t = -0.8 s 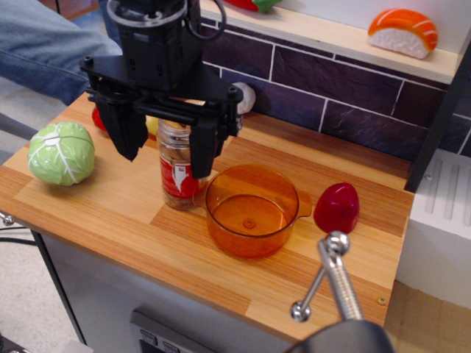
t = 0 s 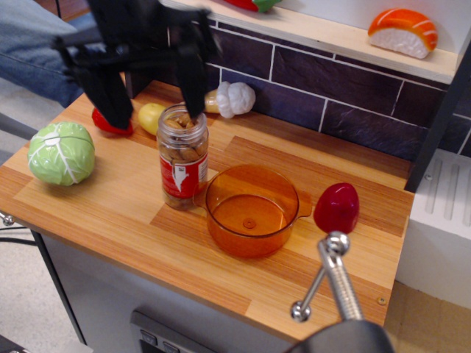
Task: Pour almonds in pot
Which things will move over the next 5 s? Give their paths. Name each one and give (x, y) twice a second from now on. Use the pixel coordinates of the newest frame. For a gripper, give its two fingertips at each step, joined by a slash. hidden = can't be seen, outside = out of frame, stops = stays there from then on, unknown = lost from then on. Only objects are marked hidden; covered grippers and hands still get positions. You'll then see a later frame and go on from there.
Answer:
clear almond jar with red label: (183, 157) (183, 157) (183, 157) (183, 157) (186, 165) (189, 170) (198, 157) (209, 141) (221, 125) (233, 124) (247, 133)
transparent orange pot: (252, 211) (252, 211) (252, 211) (252, 211) (254, 215) (255, 217) (257, 218) (259, 220) stops
black robot gripper: (121, 129)/(196, 118) (107, 118)/(170, 101) (93, 107)/(145, 85) (109, 133)/(160, 113) (126, 162)/(178, 139) (149, 177)/(200, 153) (166, 168)/(216, 146) (180, 156)/(230, 135) (194, 145)/(243, 124) (208, 139)/(257, 121) (222, 139)/(272, 123)

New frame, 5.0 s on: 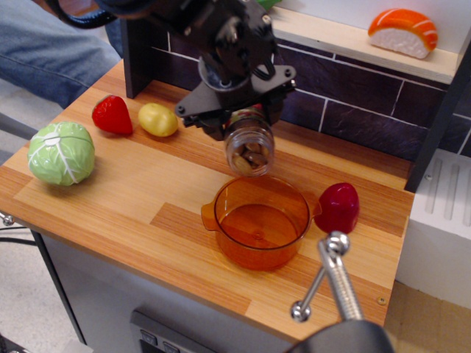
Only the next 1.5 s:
clear almond jar with red label: (247, 133) (256, 130) (265, 127) (274, 124)
black robot gripper: (222, 139)/(272, 123) (232, 137)/(280, 121) (242, 135)/(288, 119) (252, 133)/(296, 117)

